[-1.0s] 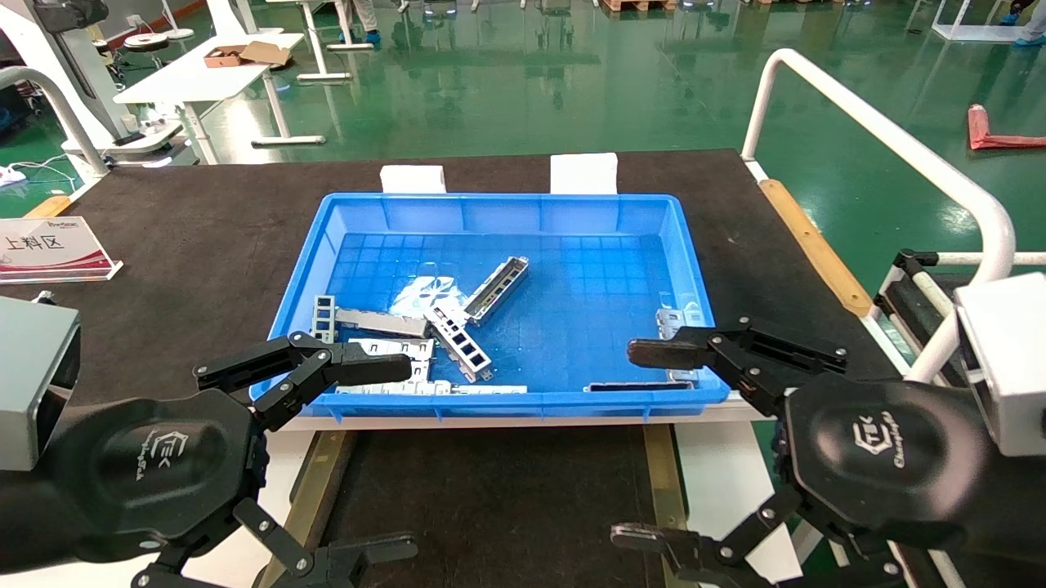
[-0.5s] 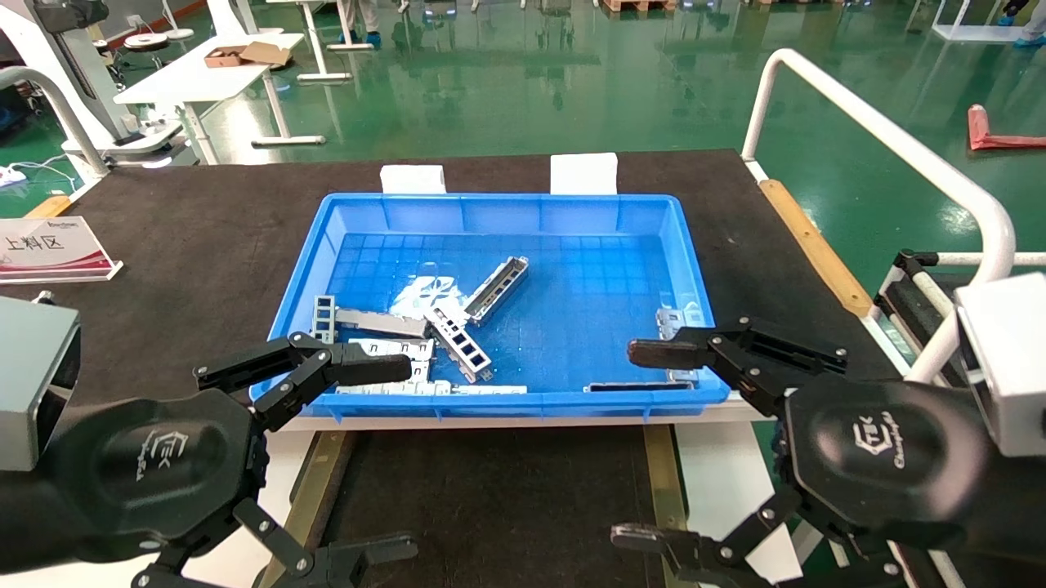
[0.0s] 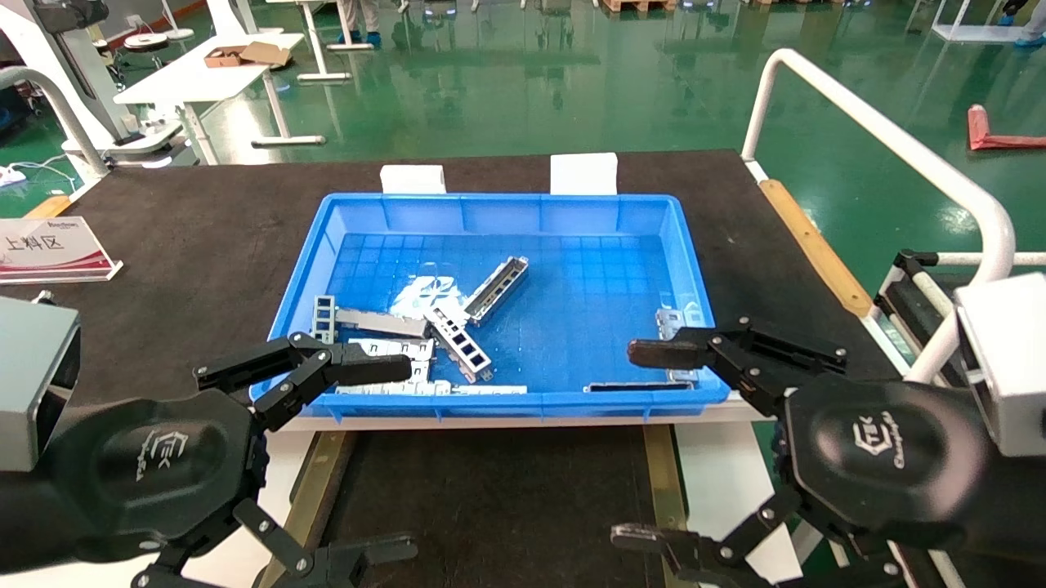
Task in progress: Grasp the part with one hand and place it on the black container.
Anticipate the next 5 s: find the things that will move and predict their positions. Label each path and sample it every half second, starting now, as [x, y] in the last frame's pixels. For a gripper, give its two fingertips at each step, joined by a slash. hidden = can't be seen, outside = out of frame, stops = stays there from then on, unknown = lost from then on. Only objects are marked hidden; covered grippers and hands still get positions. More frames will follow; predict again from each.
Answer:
perforated metal bracket: [497, 289] [497, 289] [497, 289] [497, 289] [497, 289] [497, 289] [497, 289] [497, 289] [497, 289] [505, 287] [533, 270]
robot's left gripper: [399, 522]/[396, 381] [399, 522]/[396, 381] [398, 519]/[395, 378] [417, 466]/[404, 351] [480, 370]/[450, 300] [512, 306]/[472, 263] [514, 306]/[474, 268] [505, 312]/[464, 278] [502, 315]/[466, 287] [502, 312]/[482, 296] [527, 286]/[516, 276]
robot's right gripper: [681, 519]/[683, 377] [681, 519]/[683, 377] [681, 519]/[683, 377] [682, 519]/[683, 377] [682, 519]/[683, 377] [682, 519]/[683, 377] [682, 519]/[683, 377] [681, 519]/[682, 377] [672, 505]/[675, 385] [658, 473]/[660, 407] [653, 447]/[654, 429]

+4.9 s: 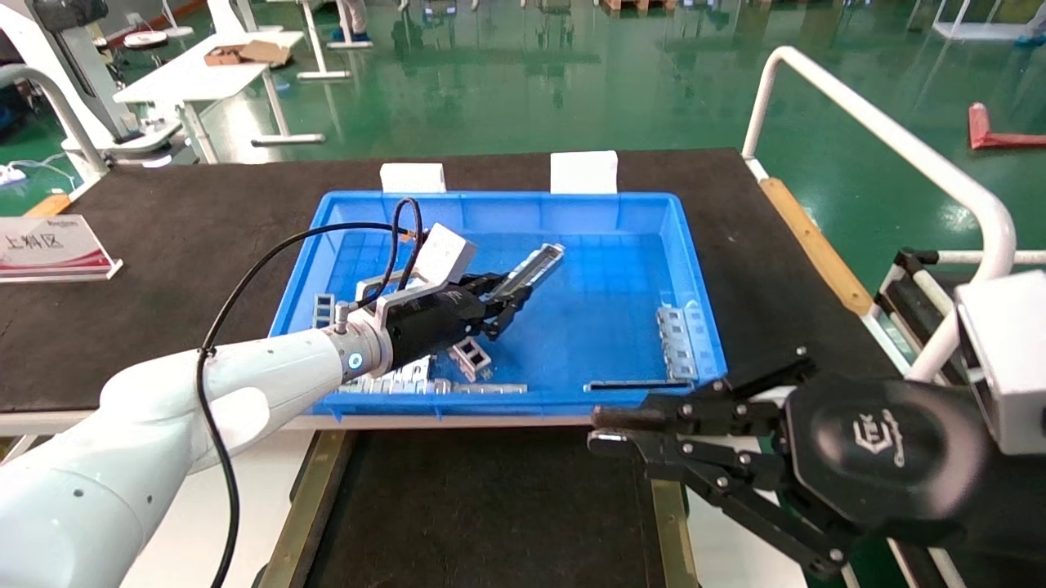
perforated metal bracket: [525, 274] [569, 252] [575, 428] [549, 517] [523, 503] [519, 481] stops
robot's left gripper: [519, 292]/[508, 283] [552, 286]/[542, 275] [552, 437]/[544, 420] [535, 547]/[526, 531] [515, 518]/[503, 511] [520, 487]/[508, 486] [518, 482]/[507, 484] [513, 492]/[501, 494] [516, 489]/[497, 492] [515, 497]/[479, 492] [497, 552]/[454, 517]
robot's right gripper: [653, 451]/[654, 425] [653, 441]/[653, 434] [653, 441]/[653, 434] [653, 441]/[653, 434] [653, 441]/[653, 434] [653, 441]/[653, 434] [653, 441]/[653, 434] [653, 442]/[653, 434] [654, 457]/[656, 420] [664, 490]/[667, 395] [678, 514]/[679, 380]

